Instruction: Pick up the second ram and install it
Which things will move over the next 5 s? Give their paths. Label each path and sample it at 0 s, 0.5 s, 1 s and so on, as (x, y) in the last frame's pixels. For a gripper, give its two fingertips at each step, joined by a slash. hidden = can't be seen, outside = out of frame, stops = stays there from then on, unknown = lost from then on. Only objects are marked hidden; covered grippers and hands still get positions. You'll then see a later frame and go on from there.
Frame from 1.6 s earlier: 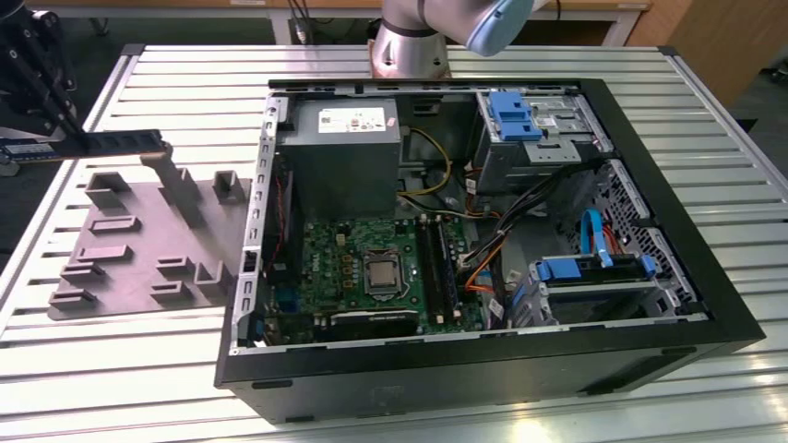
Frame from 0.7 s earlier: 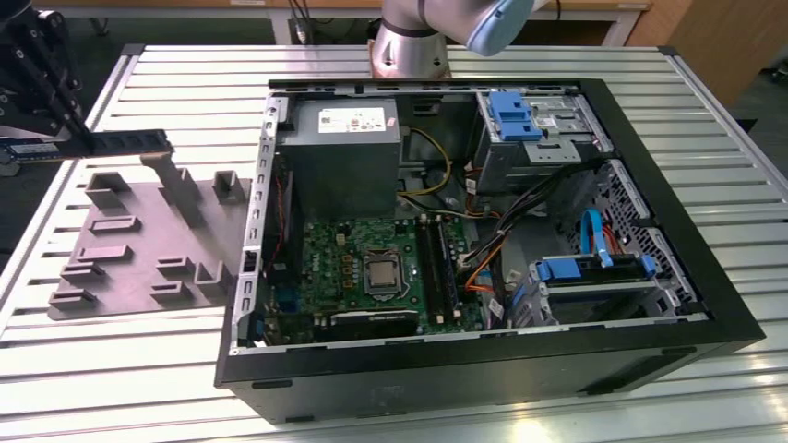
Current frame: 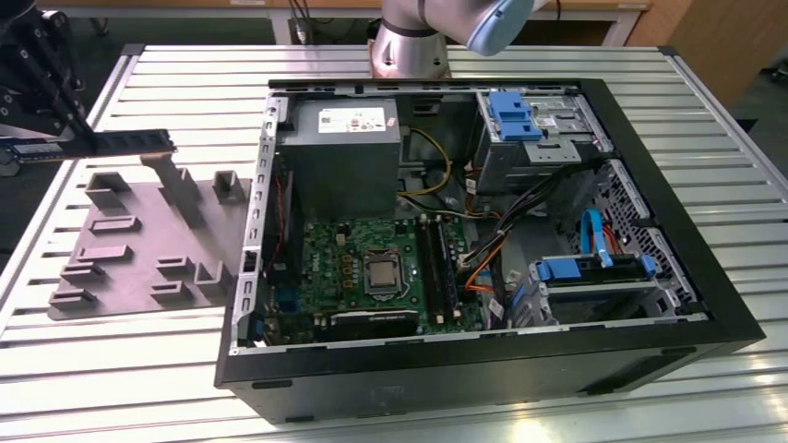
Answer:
blue RAM stick: (90, 145) (92, 145) (95, 145) (97, 145) (100, 145) (102, 145) (105, 145) (108, 145) (111, 144) (115, 144) (118, 144)
gripper: (96, 174)/(95, 177) (98, 174)/(97, 177) (101, 173)/(100, 177) (103, 173)/(102, 177) (105, 173)/(104, 177) (108, 173)/(107, 177) (110, 173)/(109, 176) (113, 173)/(112, 176) (116, 173)/(115, 176) (120, 172)/(119, 176) (123, 172)/(122, 176)

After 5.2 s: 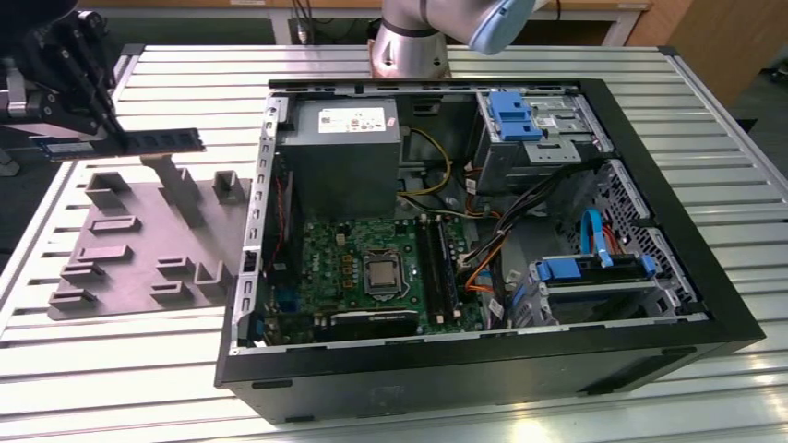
blue RAM stick: (119, 144) (122, 144) (124, 144) (127, 144) (130, 144) (133, 144) (137, 144) (143, 143) (149, 143) (155, 143) (160, 143)
gripper: (124, 172)/(123, 176) (127, 172)/(126, 176) (130, 172)/(129, 175) (132, 172)/(131, 175) (135, 172)/(134, 175) (138, 171)/(137, 175) (141, 171)/(140, 175) (146, 171)/(145, 175) (149, 171)/(149, 174) (153, 171)/(152, 174) (159, 170)/(158, 174)

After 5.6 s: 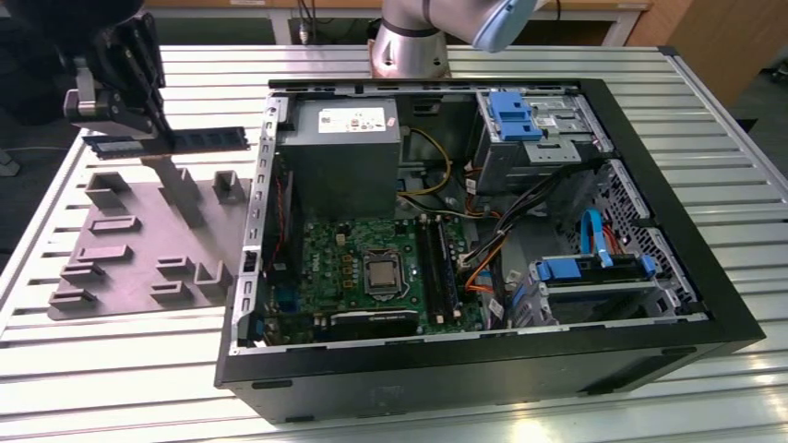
blue RAM stick: (167, 143) (194, 142) (218, 141) (245, 140) (272, 140) (300, 140) (327, 140) (352, 139) (375, 139) (397, 139) (423, 139)
gripper: (172, 170)/(171, 173) (196, 169)/(195, 172) (221, 167)/(221, 171) (246, 167)/(246, 170) (271, 166)/(271, 169) (295, 165)/(295, 168) (319, 164)/(319, 167) (343, 163)/(343, 166) (366, 162)/(367, 165) (390, 161)/(390, 164) (413, 160)/(414, 163)

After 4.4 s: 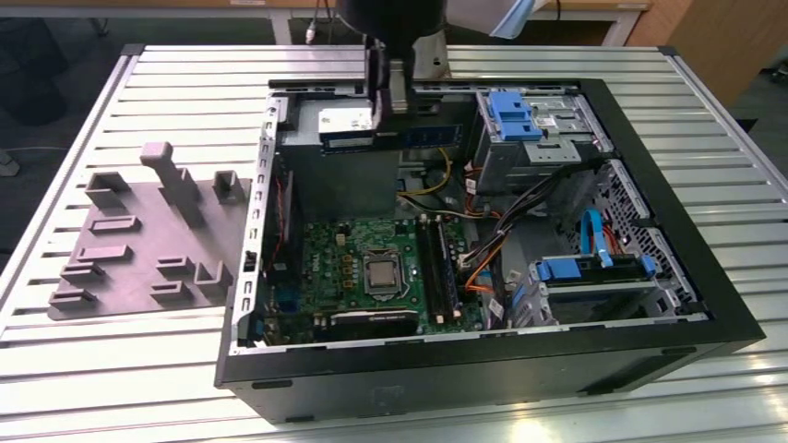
blue RAM stick: (392, 139) (418, 139) (430, 139) (432, 139) (432, 139) (432, 139) (432, 140) stops
gripper: (385, 161)/(386, 165) (408, 160)/(409, 164) (421, 160)/(422, 163) stops

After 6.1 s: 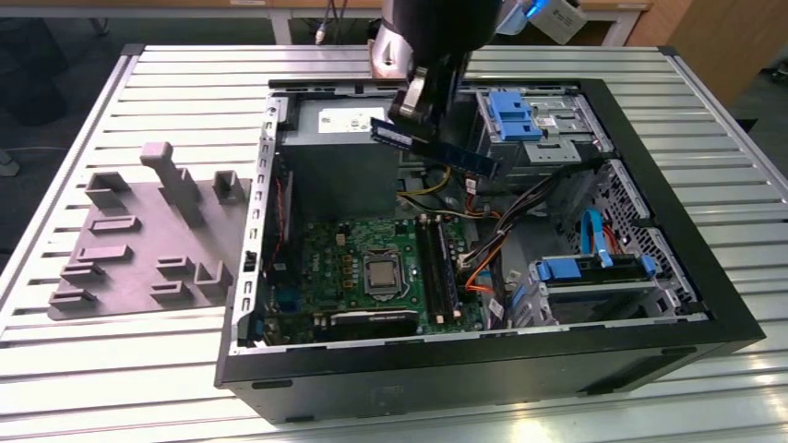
blue RAM stick: (432, 149) (432, 151) (431, 153) (431, 155) (431, 157) (431, 159) (430, 161) (430, 163) (430, 165) stops
gripper: (424, 166)/(422, 169) (424, 167)/(422, 170) (425, 168)/(423, 171) (425, 170)/(423, 172) (426, 171)/(423, 174) (426, 173)/(423, 175) (426, 175)/(423, 177) (426, 178)/(423, 179) (426, 180)/(423, 182) stops

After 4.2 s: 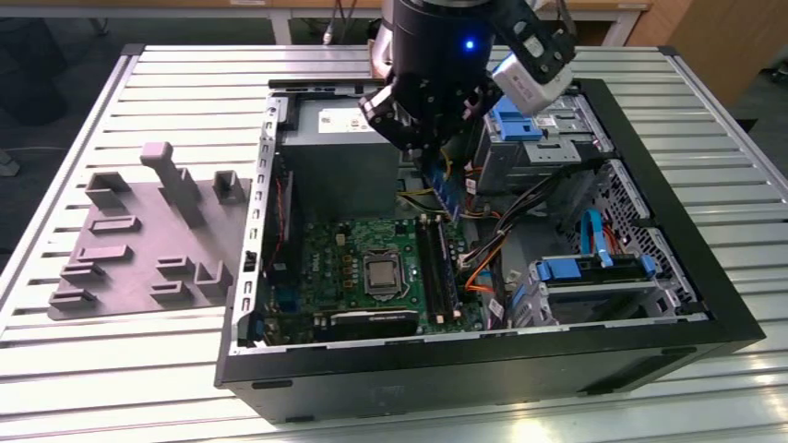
blue RAM stick: (430, 166) (428, 168) (427, 171) (426, 174) (431, 181) (433, 189) (432, 197) (432, 199) (432, 202) stops
gripper: (426, 181)/(423, 183) (426, 184)/(422, 185) (426, 187)/(422, 187) (426, 191)/(422, 191) (430, 196)/(426, 196) (431, 201)/(428, 201) (431, 205)/(428, 206) (431, 210)/(427, 210) stops

